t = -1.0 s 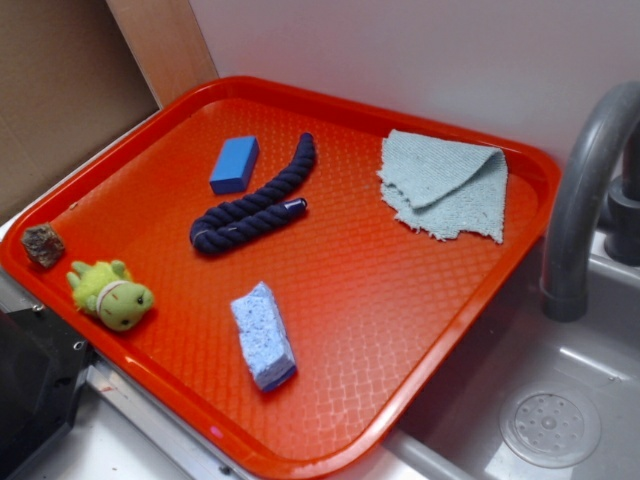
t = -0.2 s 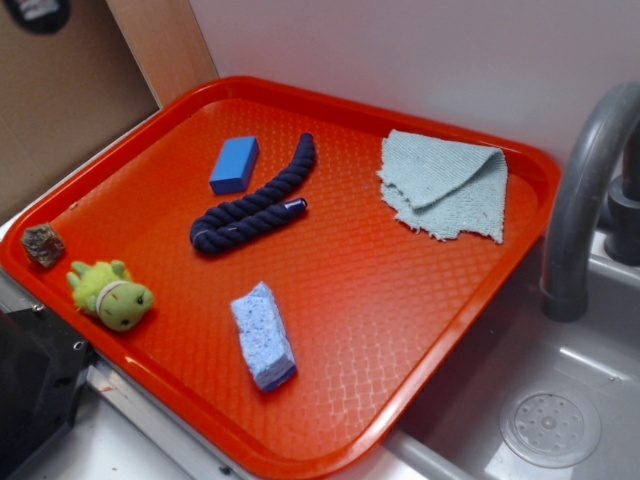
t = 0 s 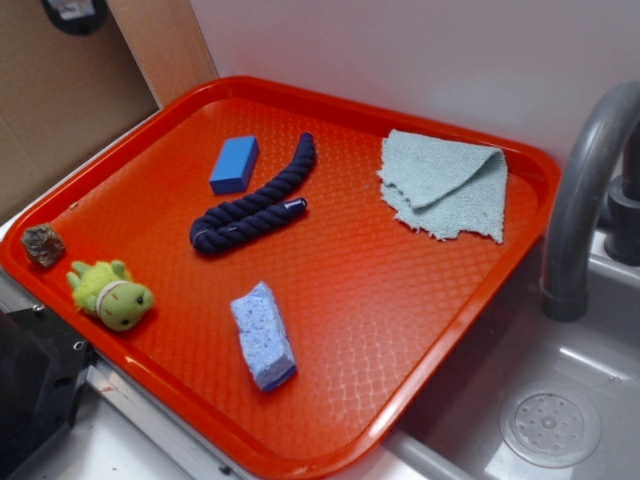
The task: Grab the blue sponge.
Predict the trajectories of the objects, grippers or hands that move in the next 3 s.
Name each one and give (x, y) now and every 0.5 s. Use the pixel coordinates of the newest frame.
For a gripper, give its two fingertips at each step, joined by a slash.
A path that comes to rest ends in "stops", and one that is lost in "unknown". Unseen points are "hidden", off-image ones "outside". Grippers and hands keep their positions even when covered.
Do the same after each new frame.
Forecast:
light blue sponge: (264, 336) (264, 336) (264, 336) (266, 334) (270, 330) (254, 297) (218, 162)
black robot gripper: outside (159, 98)/(226, 58) (227, 253)/(295, 207) (243, 310)/(303, 273) (249, 330)/(294, 304) (237, 306)/(274, 283) (203, 173)/(234, 148)

